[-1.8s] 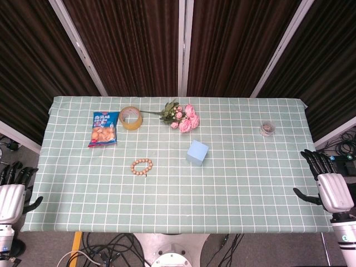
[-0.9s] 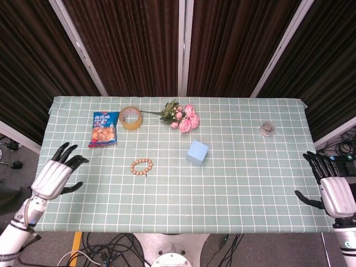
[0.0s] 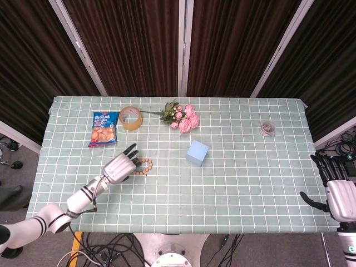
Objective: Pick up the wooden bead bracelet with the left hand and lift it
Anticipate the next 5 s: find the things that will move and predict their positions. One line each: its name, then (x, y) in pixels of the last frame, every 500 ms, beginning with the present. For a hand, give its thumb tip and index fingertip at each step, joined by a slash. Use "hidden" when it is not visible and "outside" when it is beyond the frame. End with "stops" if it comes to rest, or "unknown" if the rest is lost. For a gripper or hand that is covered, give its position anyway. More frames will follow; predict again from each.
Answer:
wooden bead bracelet: (141, 167) (144, 167) (146, 166) (146, 166) (144, 166) (142, 168) (142, 173) (140, 168) (136, 157) (132, 156) (131, 157)
left hand: (129, 176)/(141, 164) (132, 176)/(142, 164) (135, 176)/(145, 166) (139, 176)/(147, 168) (140, 174)/(145, 169) (140, 173)/(142, 170) (140, 174)/(142, 171) (141, 169)/(139, 170) (144, 161)/(134, 169) (140, 159)/(129, 168) (139, 161)/(127, 169)
right hand: (300, 192)/(311, 155) (301, 192)/(312, 155) (302, 192)/(314, 155) (303, 192)/(314, 156) (303, 191)/(315, 155) (304, 192)/(316, 155) (303, 193)/(316, 156) (305, 193)/(317, 156) (306, 193)/(319, 156) (307, 191)/(321, 154) (308, 190)/(322, 151)

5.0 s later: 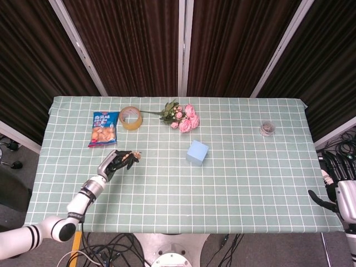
left hand: (139, 161)/(127, 169) (139, 162)/(127, 170) (140, 164)/(131, 170) (140, 163)/(132, 169) (140, 164)/(131, 169) (140, 164)/(130, 170) (139, 164)/(129, 170) (139, 164)/(129, 170) (139, 165)/(132, 170) (142, 165)/(138, 170) (144, 165)/(141, 169)

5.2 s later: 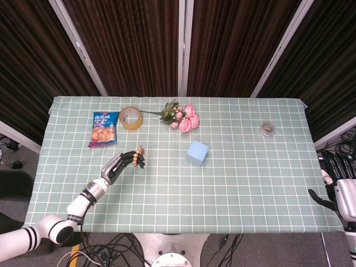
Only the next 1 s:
left hand: (145, 165)/(142, 168) (144, 166)/(140, 171) (136, 177)/(137, 170)

